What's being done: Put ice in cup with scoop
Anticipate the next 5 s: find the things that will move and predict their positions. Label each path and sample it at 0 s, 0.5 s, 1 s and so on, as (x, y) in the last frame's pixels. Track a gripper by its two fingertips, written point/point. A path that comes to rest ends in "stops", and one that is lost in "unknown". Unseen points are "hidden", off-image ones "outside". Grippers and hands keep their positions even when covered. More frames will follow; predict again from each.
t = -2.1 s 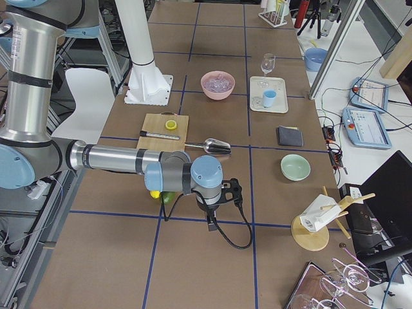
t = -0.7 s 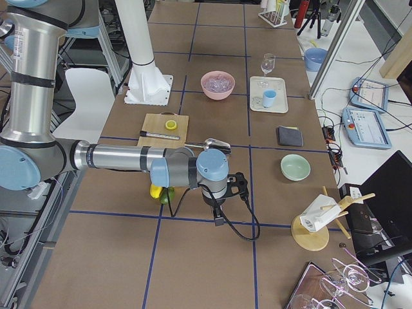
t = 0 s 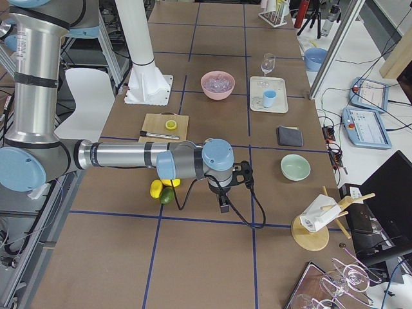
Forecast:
robot's left gripper: outside/(250, 5) (257, 17)/(247, 21) (242, 50)/(229, 52) (230, 69)/(217, 69) (226, 78)/(213, 78) stops
robot's right gripper: (219, 185)/(223, 207) (224, 175)/(228, 196) (225, 169)/(229, 189) (224, 159)/(228, 178) (222, 151)/(225, 168) (214, 145)/(214, 162) (201, 137)/(199, 153) (194, 137)/(193, 151) (191, 140)/(190, 151) (189, 146)/(189, 149) (191, 143)/(191, 146)

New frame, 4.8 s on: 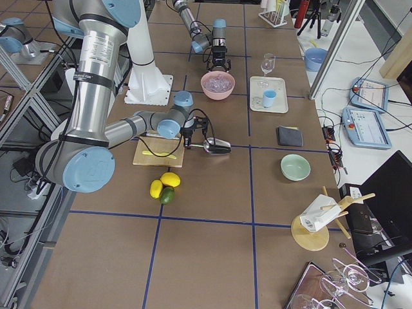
metal scoop: (214, 145) (216, 134) (217, 121) (214, 107) (211, 92) (208, 87) (205, 85) (204, 83) (205, 84) stops
robot's right gripper: (189, 145)/(189, 148) (194, 140)/(195, 143) (197, 135)/(199, 137) (197, 116)/(199, 118) (193, 96)/(196, 97) (191, 88)/(194, 89) (191, 83)/(194, 84) (190, 84)/(193, 84) (191, 85)/(194, 85) (195, 86)/(198, 87) (195, 88)/(198, 88)

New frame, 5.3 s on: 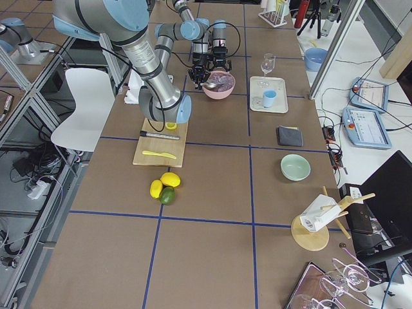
metal scoop: (208, 85) (211, 84) (214, 83) (216, 82) (218, 81) (220, 78) (227, 75) (237, 72) (246, 73) (250, 79) (254, 85)
robot's right gripper: (197, 90)/(199, 90) (198, 92)/(201, 93) (199, 94)/(202, 95) (202, 93)/(204, 94) (203, 92)/(206, 93) (204, 89)/(207, 90) (209, 84)/(211, 86) (215, 79)/(216, 82) (224, 80)/(225, 83) (234, 88)/(235, 91) (238, 93)/(239, 95)

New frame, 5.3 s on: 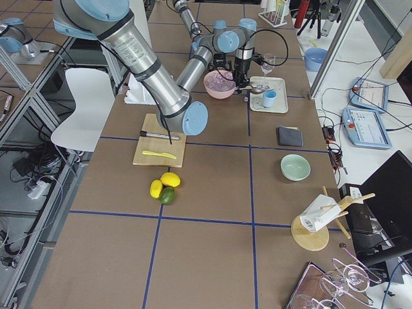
metal scoop: (257, 89) (255, 88) (254, 88) (254, 88) (253, 88) (254, 87) (254, 86) (257, 85) (259, 85) (255, 93) (251, 101)
robot's right gripper: (237, 92)/(239, 93) (236, 88)/(239, 90) (235, 89)/(238, 91) (236, 88)/(238, 90) (237, 88)/(239, 89) (237, 87)/(240, 88) (239, 86)/(242, 87) (243, 86)/(246, 87) (247, 82)/(250, 84) (248, 85)/(251, 87) (235, 99)/(237, 102)

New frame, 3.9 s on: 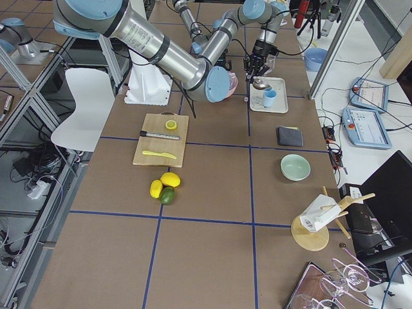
metal scoop: (259, 84) (256, 92) (252, 100) (246, 110) (235, 123) (225, 133) (220, 139) (218, 143) (216, 146) stops
robot's right gripper: (247, 83)/(250, 84) (249, 84)/(252, 86) (238, 96)/(239, 99) (219, 107)/(219, 110) (207, 120)/(207, 123) (198, 131)/(198, 135) (194, 137)/(193, 140) (192, 143)/(192, 146) (191, 143)/(190, 147) (192, 139)/(191, 147) (200, 134)/(198, 148)

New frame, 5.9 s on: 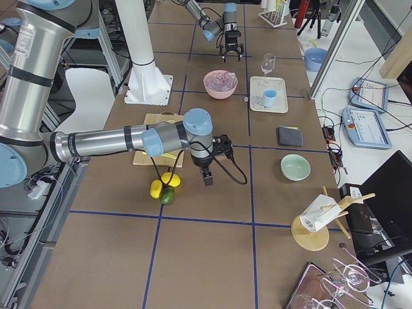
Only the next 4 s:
robot's left gripper: (238, 63)/(225, 64) (252, 47)/(240, 50) (264, 20)/(253, 25) outside/(254, 2) outside outside stops
robot's right gripper: (202, 163)/(208, 182) (187, 187)/(189, 209) (193, 187)/(193, 209) (197, 186)/(197, 208) (198, 185)/(198, 207) (198, 184)/(198, 206) (200, 183)/(201, 204) stops

